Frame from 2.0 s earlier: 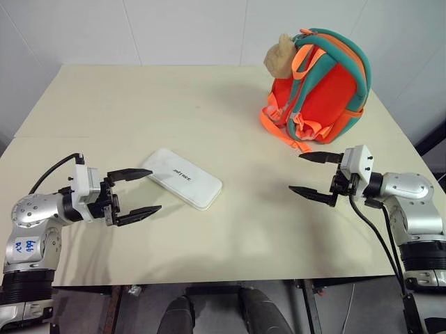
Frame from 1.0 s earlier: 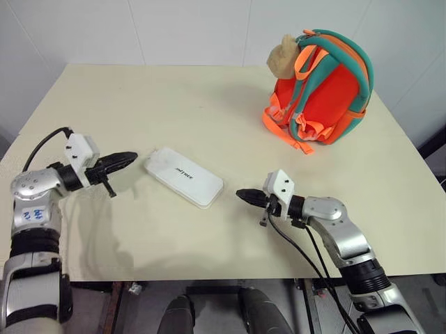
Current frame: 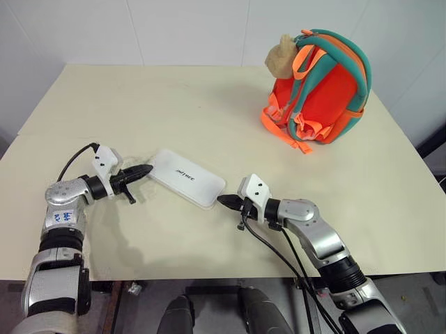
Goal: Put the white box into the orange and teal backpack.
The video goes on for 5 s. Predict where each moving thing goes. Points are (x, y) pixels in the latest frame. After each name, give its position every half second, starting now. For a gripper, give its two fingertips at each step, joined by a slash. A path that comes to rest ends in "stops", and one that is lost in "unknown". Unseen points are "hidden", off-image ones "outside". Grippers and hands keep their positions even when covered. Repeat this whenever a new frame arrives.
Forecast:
white box: (185, 178) (185, 178) (188, 179) (198, 182) (212, 193) (222, 196) (227, 198) (233, 200) (235, 206) stops
left gripper: (153, 166)/(153, 168) (149, 166)/(150, 169) (147, 148)/(147, 150) (165, 159)/(166, 161) (169, 184)/(170, 187) (179, 186)/(180, 189) (184, 189)/(185, 192) (190, 199)/(190, 202) (192, 201)/(192, 204) stops
right gripper: (217, 197)/(217, 199) (226, 195)/(225, 197) (222, 195)/(221, 197) (216, 193)/(215, 195) (242, 196)/(241, 198) (277, 196)/(276, 198) (270, 198)/(270, 201) (275, 188)/(275, 191) (272, 188)/(271, 191) (283, 195)/(282, 197) (285, 211)/(284, 213)

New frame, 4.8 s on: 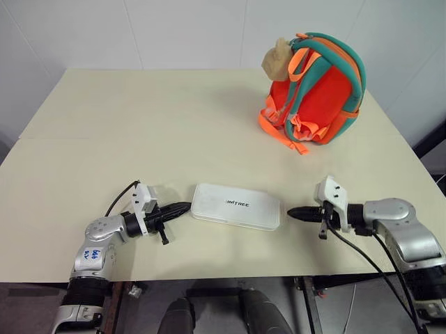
white box: (236, 207) (236, 207) (235, 205) (235, 204) (237, 205) (239, 206) (243, 207) (242, 209) (239, 212) (221, 196) (207, 189)
orange and teal backpack: (318, 90) (318, 90) (318, 90) (318, 90) (323, 89) (329, 88) (336, 89) (335, 89) (330, 88) (325, 87) (321, 86)
tan plush zipper charm: (278, 61) (278, 61) (278, 61) (278, 61) (282, 60) (288, 57) (296, 59) (294, 58) (289, 57) (284, 57) (280, 56)
left gripper: (192, 203)/(192, 206) (192, 203)/(192, 206) (191, 205)/(191, 208) (190, 207)/(190, 209) (171, 199)/(180, 207) (192, 201)/(199, 202) (208, 203)/(215, 203) (215, 205)/(222, 205) (214, 212)/(221, 213) (199, 204)/(204, 204) (188, 202)/(193, 201)
right gripper: (288, 211)/(287, 213) (280, 212)/(279, 214) (278, 204)/(278, 207) (277, 199)/(277, 202) (300, 183)/(292, 201) (296, 194)/(287, 211) (288, 199)/(277, 216) (283, 200)/(272, 218) (281, 201)/(270, 220) (293, 170)/(280, 189) (309, 120)/(287, 129)

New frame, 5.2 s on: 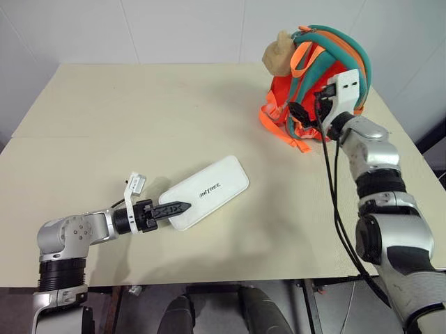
white box: (204, 193) (200, 192) (203, 192) (203, 189) (182, 183) (168, 185) (158, 177) (160, 156) (173, 139) (185, 126) (196, 123)
orange and teal backpack: (320, 86) (304, 81) (293, 83) (292, 86) (285, 104) (284, 144) (289, 162) stops
tan plush zipper charm: (279, 56) (262, 54) (248, 54) (245, 57) (235, 87) (240, 132) (258, 158) (262, 162) stops
left gripper: (187, 206)/(192, 205) (183, 207)/(187, 205) (188, 207)/(192, 206) (187, 204)/(192, 203) (167, 200)/(171, 198) (153, 204)/(156, 202) (143, 202)/(146, 200) (141, 186)/(145, 185) (151, 170)/(156, 170) (159, 158)/(164, 159) (167, 156)/(173, 158)
right gripper: (314, 99)/(289, 103) (291, 91)/(263, 97) (269, 95)/(258, 99) (262, 106)/(255, 106) (271, 136)/(267, 134) (298, 184)/(294, 184) (315, 203)/(312, 203) (312, 199)/(309, 199) (309, 199)/(306, 199) (307, 202)/(304, 202) (306, 203)/(303, 203)

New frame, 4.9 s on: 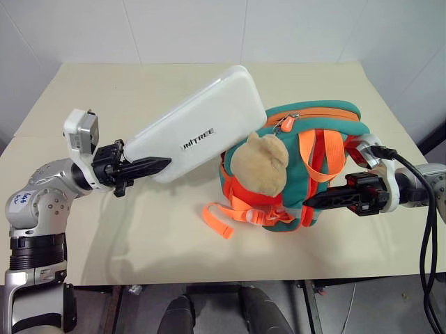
white box: (196, 125) (195, 118) (187, 136) (183, 139) (198, 141) (219, 151) (246, 142) (261, 146) (276, 150) hidden hidden
orange and teal backpack: (291, 164) (292, 160) (292, 164) (291, 161) (293, 162) (292, 164) (292, 161) (294, 161) (297, 161) stops
tan plush zipper charm: (259, 165) (259, 155) (261, 164) (256, 159) (262, 160) (270, 173) (262, 160) (258, 155) (253, 150) (254, 145) (251, 146)
left gripper: (167, 159)/(172, 160) (168, 147)/(174, 151) (161, 152)/(165, 163) (159, 144)/(160, 160) (171, 139)/(171, 157) (189, 146)/(187, 164) (218, 135)/(215, 153) (231, 135)/(227, 152) (244, 135)/(238, 151) (261, 135)/(250, 156) (247, 121)/(238, 150)
right gripper: (306, 203)/(302, 203) (307, 202)/(303, 202) (306, 205)/(302, 205) (306, 203)/(302, 203) (304, 203)/(301, 203) (302, 203)/(298, 203) (299, 202)/(296, 202) (297, 203)/(293, 203) (294, 205)/(291, 205) stops

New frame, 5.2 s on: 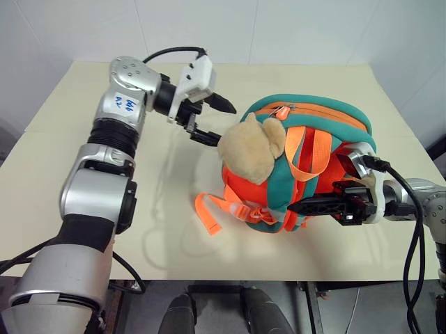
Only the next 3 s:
tan plush zipper charm: (249, 148) (250, 150) (255, 155) (255, 152) (224, 129) (207, 153) (205, 176)
left gripper: (236, 113)/(230, 145) (222, 109)/(217, 145) (248, 130)/(237, 172) (252, 140)/(244, 173) (218, 124)/(216, 141) (202, 150)/(203, 161) (199, 173)/(201, 188)

